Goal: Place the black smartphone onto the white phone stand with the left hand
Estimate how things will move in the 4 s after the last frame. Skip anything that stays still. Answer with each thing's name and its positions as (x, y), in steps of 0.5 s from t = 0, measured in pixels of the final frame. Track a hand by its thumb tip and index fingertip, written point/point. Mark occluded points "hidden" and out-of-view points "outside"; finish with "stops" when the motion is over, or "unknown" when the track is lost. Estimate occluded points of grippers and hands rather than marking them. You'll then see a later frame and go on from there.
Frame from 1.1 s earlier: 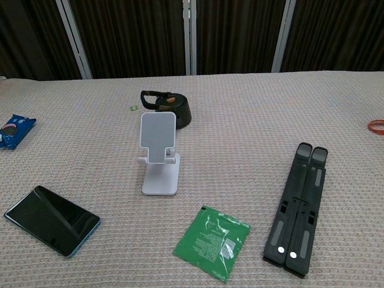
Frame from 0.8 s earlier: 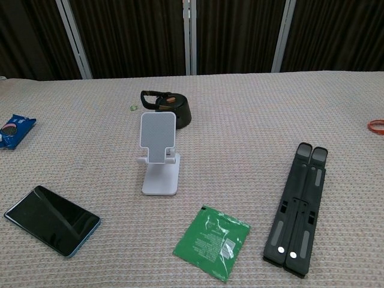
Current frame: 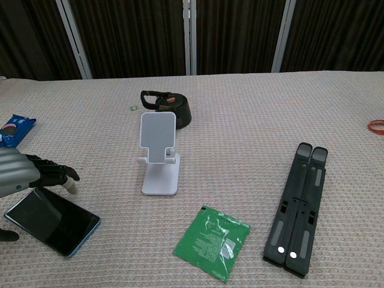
black smartphone: (52, 220) (47, 221) (46, 185) (107, 99) (146, 94) (150, 107) (152, 113) (154, 115) (155, 119)
left robot hand: (17, 236)/(74, 192) (26, 240)/(77, 202) (29, 205)/(72, 165) (85, 102)/(133, 89) (127, 98)/(175, 104) (130, 111)/(179, 120) (132, 117)/(182, 126) (133, 116)/(189, 123) (136, 108)/(200, 121)

